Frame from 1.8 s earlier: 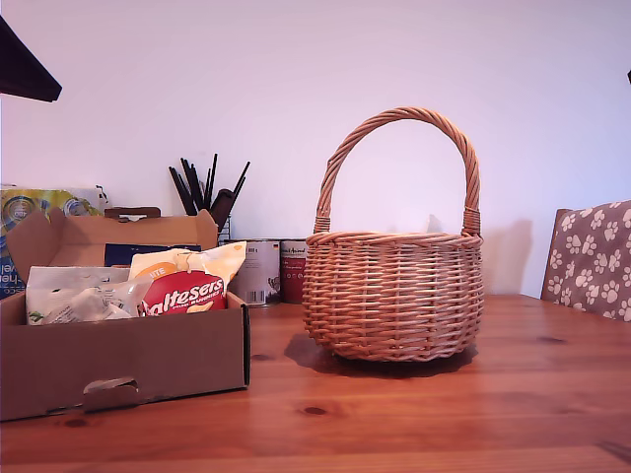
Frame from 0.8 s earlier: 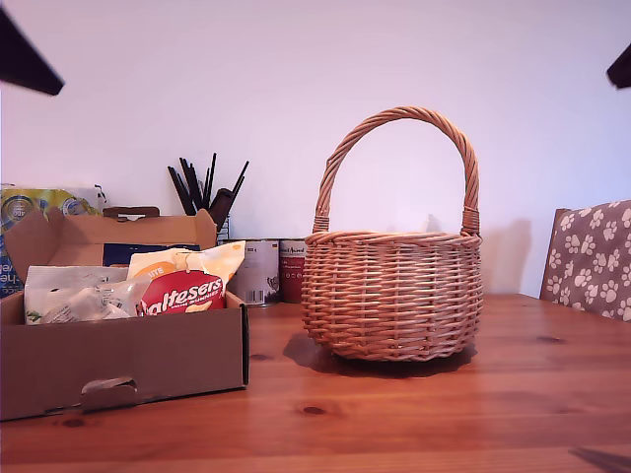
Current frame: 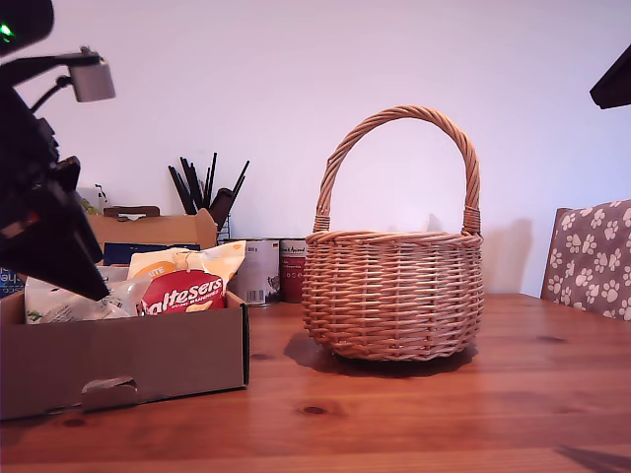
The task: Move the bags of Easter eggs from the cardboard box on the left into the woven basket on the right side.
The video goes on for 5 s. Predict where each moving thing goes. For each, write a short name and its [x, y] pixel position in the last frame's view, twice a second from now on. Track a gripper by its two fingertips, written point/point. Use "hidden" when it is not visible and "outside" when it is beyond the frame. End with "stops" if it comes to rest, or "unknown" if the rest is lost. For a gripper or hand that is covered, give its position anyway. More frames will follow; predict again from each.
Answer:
clear plastic sweet bag: [97, 321] [97, 321] [97, 321] [94, 321] [117, 286] [192, 216] [322, 122] [385, 133] [392, 201] hidden hidden
left gripper: [100, 299]/[107, 293] [114, 267]/[121, 262] [111, 323]/[117, 311] [97, 331]/[104, 321] [122, 276]/[129, 268] [193, 198]/[200, 192] [318, 109]/[325, 103] [382, 123]/[388, 117] [390, 197]/[395, 190] [377, 198]/[398, 197] [346, 190]/[355, 187]

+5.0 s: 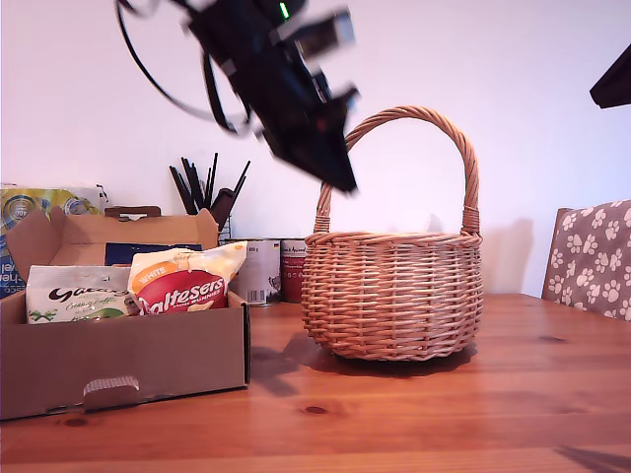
red Maltesers bag: [183, 304] [183, 304] [183, 304] [183, 304] [183, 304] [178, 298] [173, 293] [168, 291] [165, 296] [162, 258] [210, 180]
left gripper: [346, 190]/[355, 187] [271, 125]/[276, 122] [147, 129]/[154, 124] [153, 142]/[175, 140] [172, 197]/[191, 203] [178, 230]/[187, 229] [185, 263]/[182, 254] [187, 297]/[177, 281] [174, 315]/[175, 301] [169, 268]/[175, 260] [220, 184]/[225, 177]
right gripper: [591, 93]/[601, 108] [591, 93]/[601, 108] [593, 97]/[603, 112] [594, 99]/[604, 114] [590, 110]/[600, 126] stops

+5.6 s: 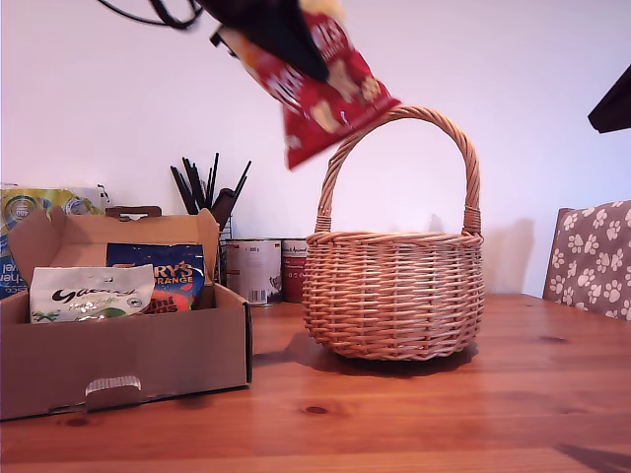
red Maltesers bag: [310, 75] [329, 101] [349, 126] [363, 158] [367, 199] [372, 240] [375, 264] stops
left gripper: [321, 80]/[327, 73] [337, 107]/[347, 96] [353, 134]/[366, 119] [367, 160]/[384, 144] [378, 182]/[399, 170] [388, 204]/[414, 197] [358, 213]/[384, 209] [268, 202]/[286, 198] [177, 192]/[189, 188] [116, 211]/[121, 206] [98, 274]/[97, 268]

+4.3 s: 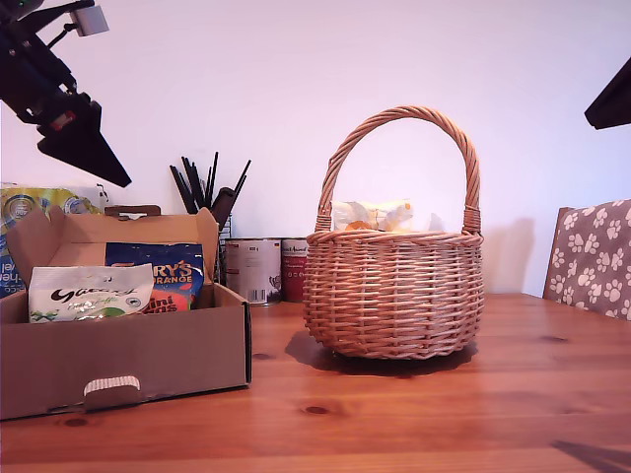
white Galaxy bag: [90, 318] [90, 318] [89, 318] [85, 321] [89, 326] [100, 329] [112, 331] [108, 336] [106, 350] [107, 357] [105, 348]
blue Terry's mini eggs bag: [153, 301] [153, 301] [152, 301] [151, 302] [156, 305] [169, 307] [182, 309] stops
cardboard box: [120, 320] [120, 320] [118, 320] [119, 325] [126, 335] [134, 343] [143, 351] stops
left gripper: [123, 185]/[130, 181] [105, 249]/[107, 243] [89, 304]/[80, 295] [84, 305]/[73, 296] [87, 301]/[80, 294] [100, 301]/[94, 294] [116, 301]/[109, 294] [107, 306]/[96, 298] [101, 339]/[90, 329] [99, 361]/[99, 353] [94, 350]/[101, 343]

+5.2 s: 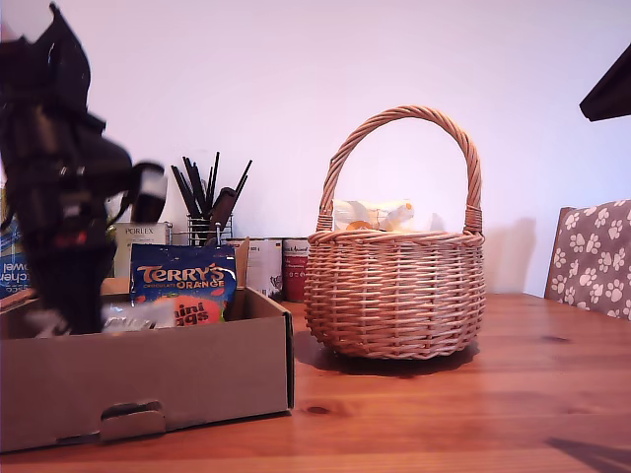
white Galaxy bag: [104, 343] [160, 203] [195, 173] [240, 169] [301, 202] [362, 235] [377, 253] [372, 256] stops
left gripper: [91, 341]/[99, 335] [152, 174]/[159, 168] [188, 144]/[194, 137] [233, 131]/[240, 125] [294, 144]/[302, 139] [354, 158]/[363, 153] [364, 164]/[372, 159] [272, 158]/[279, 154] [194, 162]/[203, 159] [186, 198]/[196, 196] [190, 271]/[183, 263]
right gripper: [580, 105]/[591, 121] [580, 105]/[591, 121] [580, 105]/[591, 121] [580, 105]/[591, 121] [580, 105]/[591, 121] [580, 105]/[591, 121] [580, 105]/[591, 121] [580, 105]/[591, 121] [580, 105]/[591, 121] [575, 104]/[586, 120] [565, 96]/[576, 112]

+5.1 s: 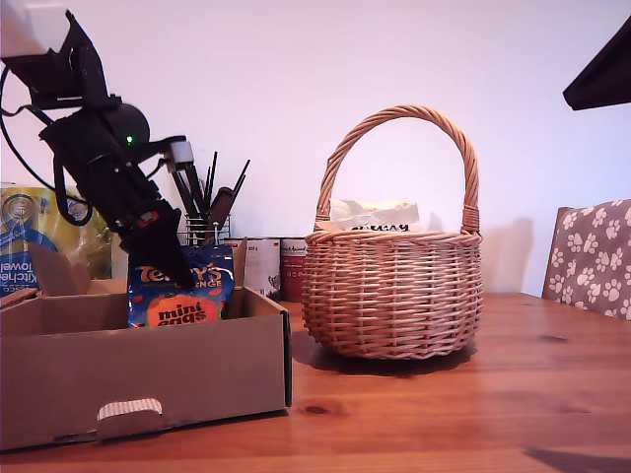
blue Terry's mini eggs bag: [181, 309] [184, 313] [185, 309] [186, 302] [186, 300] [178, 311] [178, 303] [183, 228] [224, 157] [307, 111] [357, 93]
left gripper: [190, 289]/[177, 279] [184, 292]/[177, 282] [189, 285]/[182, 274] [197, 276]/[189, 263] [199, 278]/[191, 263] [179, 317]/[175, 299] [174, 311]/[179, 302] [178, 233]/[185, 226] [218, 164]/[225, 157] [300, 124]/[306, 117] [353, 106]/[359, 100]
right gripper: [563, 94]/[574, 109] [554, 75]/[564, 92] [553, 71]/[562, 89] [553, 72]/[563, 89] [554, 72]/[563, 90] [554, 72]/[563, 90] [554, 72]/[563, 89] [553, 70]/[562, 88] [556, 70]/[564, 87] [568, 68]/[577, 85] [574, 52]/[582, 68]

